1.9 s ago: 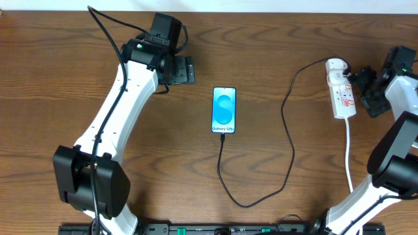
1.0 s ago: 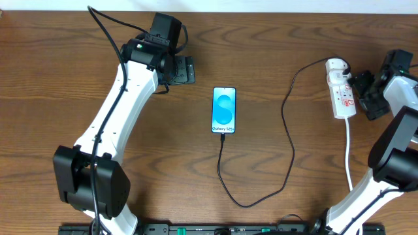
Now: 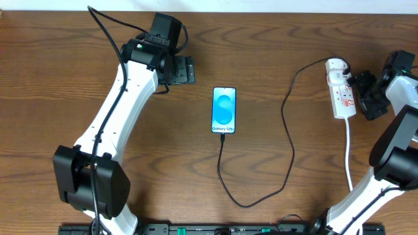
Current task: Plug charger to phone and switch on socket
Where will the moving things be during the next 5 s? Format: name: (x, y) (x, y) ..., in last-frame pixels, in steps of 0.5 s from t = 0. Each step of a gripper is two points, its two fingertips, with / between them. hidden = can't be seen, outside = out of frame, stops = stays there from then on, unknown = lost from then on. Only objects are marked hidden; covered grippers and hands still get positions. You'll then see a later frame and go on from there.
robot's right gripper: (351, 86)/(364, 112) (350, 86)/(363, 112) (347, 87)/(361, 112) (341, 94)/(355, 120) (350, 92)/(370, 120) (316, 93)/(346, 113) (315, 118)/(346, 135) (315, 125)/(346, 142) (315, 128)/(346, 145) (309, 122)/(344, 130) (301, 131)/(336, 133)

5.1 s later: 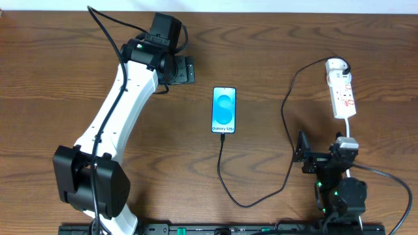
robot's left gripper: (159, 76)/(189, 74) (159, 76)/(189, 74) (159, 76)/(189, 74) (159, 76)/(189, 74) (159, 76)/(189, 74) (159, 76)/(189, 74) (159, 76)/(189, 74) (159, 76)/(189, 74) (158, 76)/(189, 74) (141, 107)/(172, 105) (125, 120)/(158, 119)

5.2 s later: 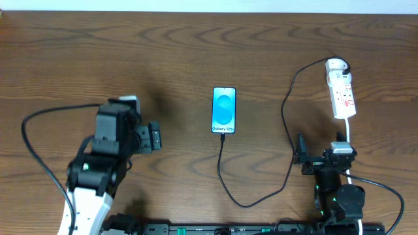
robot's left gripper: (125, 126)/(157, 126) (125, 136)/(156, 137) (125, 140)/(155, 141) (128, 140)/(158, 145) (126, 132)/(156, 139) (120, 132)/(151, 136) (117, 132)/(149, 136) (114, 132)/(147, 135) stops

